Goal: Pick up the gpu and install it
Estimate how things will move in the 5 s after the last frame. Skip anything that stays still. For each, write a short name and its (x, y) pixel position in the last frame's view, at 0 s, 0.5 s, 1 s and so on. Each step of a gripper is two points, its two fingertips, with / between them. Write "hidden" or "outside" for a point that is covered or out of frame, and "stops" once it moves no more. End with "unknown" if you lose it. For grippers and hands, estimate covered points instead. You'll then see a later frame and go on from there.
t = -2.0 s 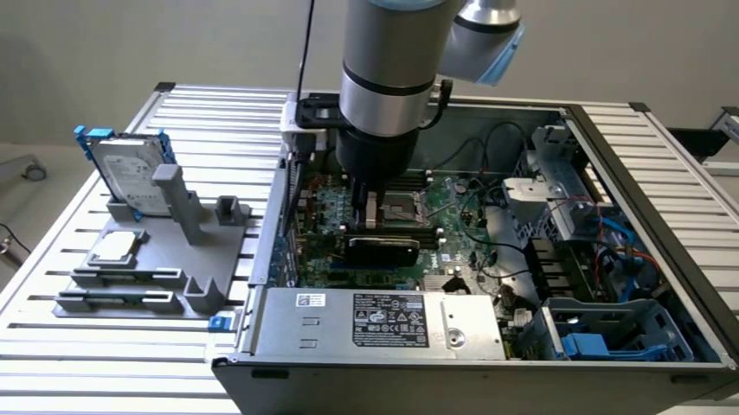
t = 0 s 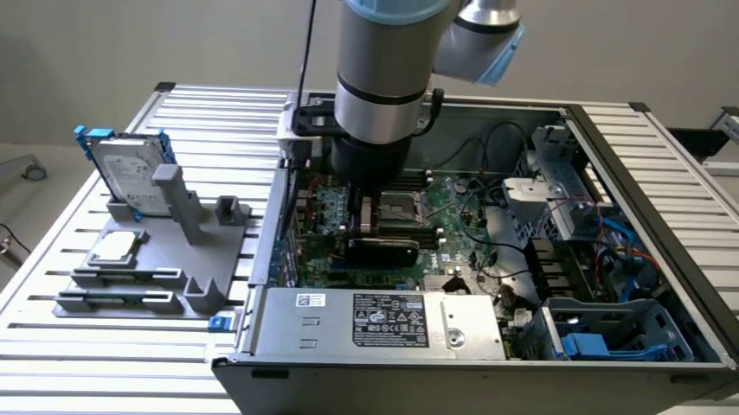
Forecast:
gripper: (355, 232)/(355, 233) (355, 234)/(355, 234) (355, 235)/(355, 236) (355, 229)/(355, 229) (354, 221)/(354, 222) (346, 220)/(346, 220) (335, 219)/(335, 220) (322, 219)/(322, 220) (312, 221)/(312, 222) stops

